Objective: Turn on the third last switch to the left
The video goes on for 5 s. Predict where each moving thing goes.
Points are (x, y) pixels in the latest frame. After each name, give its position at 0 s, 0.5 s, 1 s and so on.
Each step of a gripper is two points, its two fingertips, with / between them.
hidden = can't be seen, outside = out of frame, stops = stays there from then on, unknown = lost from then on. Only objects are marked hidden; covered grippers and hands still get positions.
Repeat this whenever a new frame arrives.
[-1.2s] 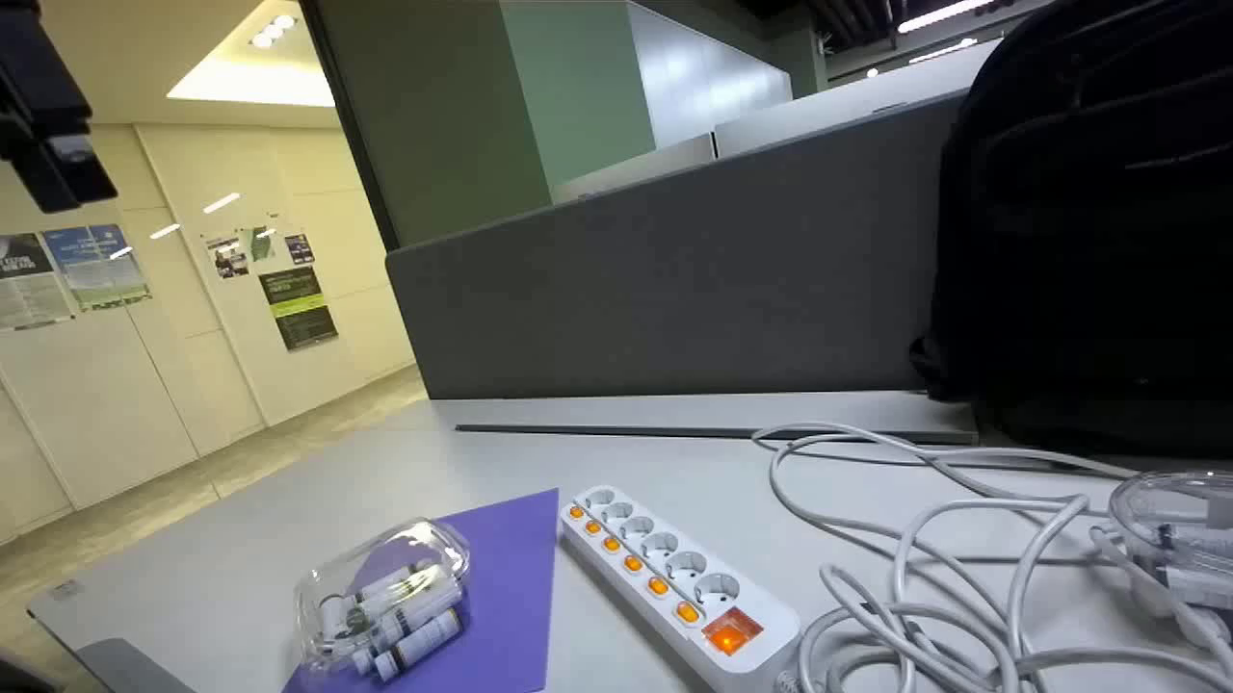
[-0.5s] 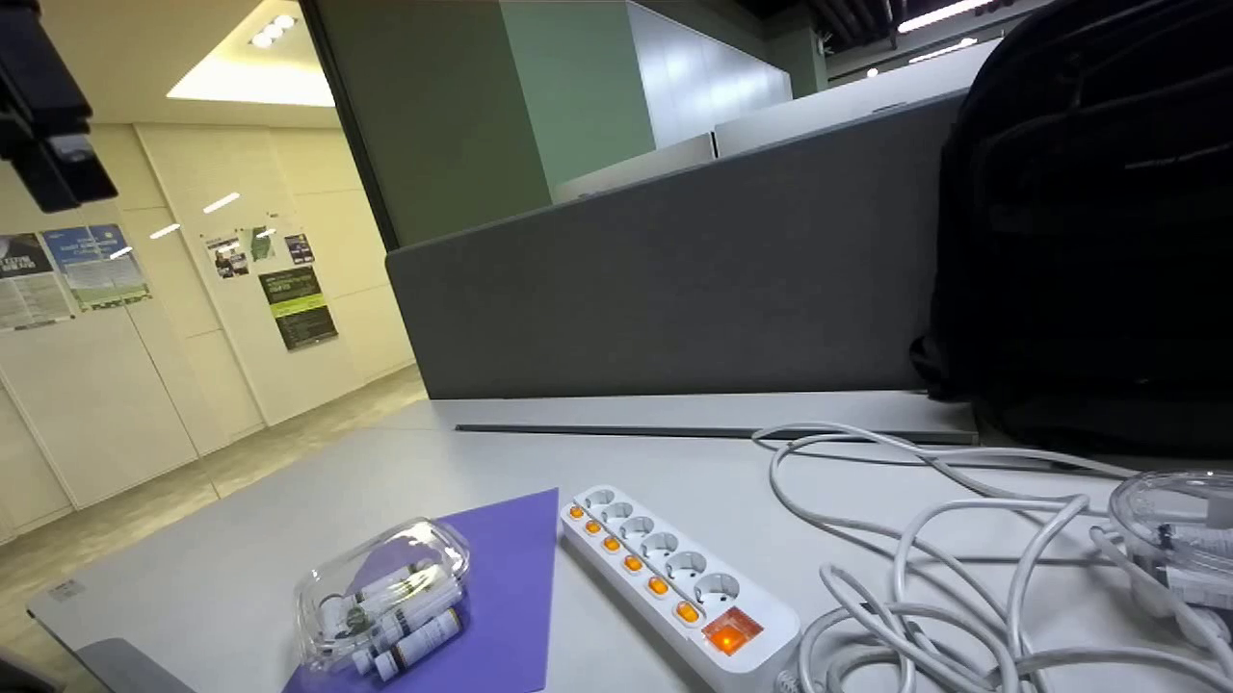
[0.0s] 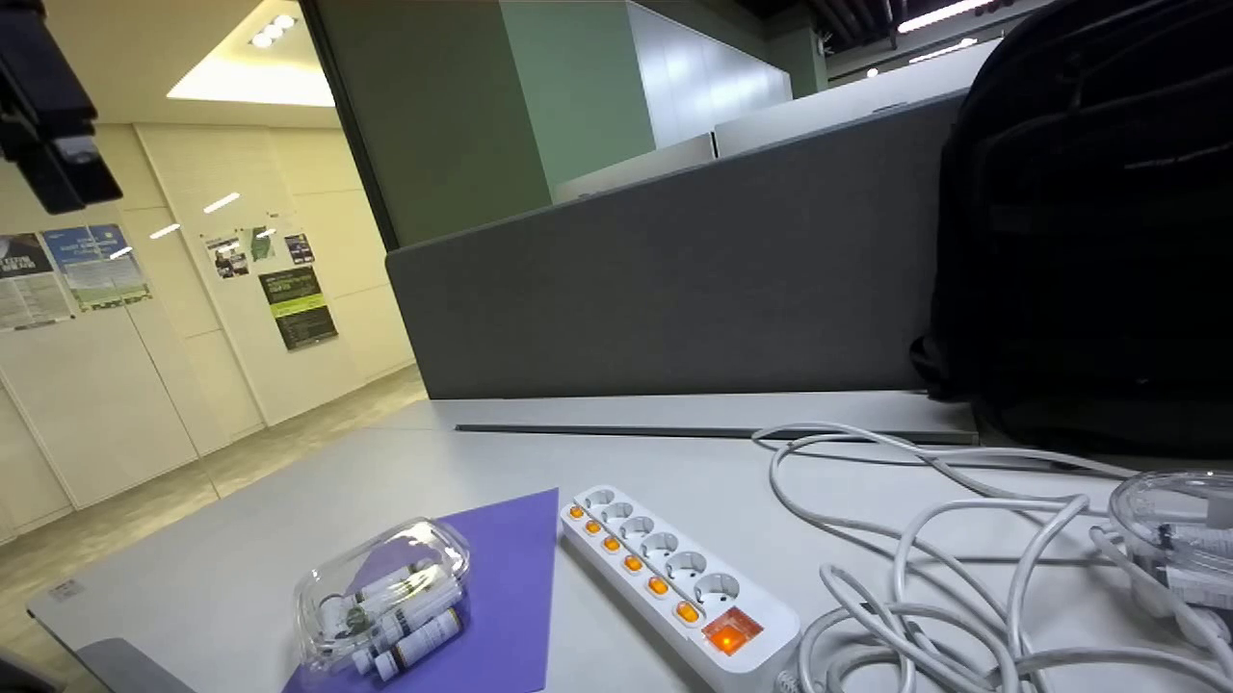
gripper: (106, 196)/(71, 205) (244, 223)/(208, 233) (382, 278)/(347, 282) (460, 354)/(444, 350) (512, 373)/(512, 373) (523, 375)/(523, 375) (561, 417)/(561, 416) (586, 478)/(586, 478) (606, 510)/(605, 510) (606, 523)/(605, 523) (606, 522)/(606, 521)

